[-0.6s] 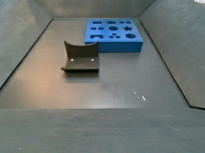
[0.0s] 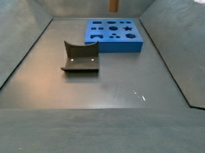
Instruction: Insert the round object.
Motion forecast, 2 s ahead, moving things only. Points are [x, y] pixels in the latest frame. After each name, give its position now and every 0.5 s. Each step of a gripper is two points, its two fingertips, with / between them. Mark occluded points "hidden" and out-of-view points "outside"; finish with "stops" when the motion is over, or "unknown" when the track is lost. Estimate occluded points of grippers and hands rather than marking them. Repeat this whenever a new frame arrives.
brown cylinder peg: [114, 4] [114, 11] [115, 17] [113, 22] [113, 25]
robot gripper: outside [109, 7]/[121, 7] [109, 14]/[121, 14] [107, 19]/[119, 19] [107, 22]/[119, 22]

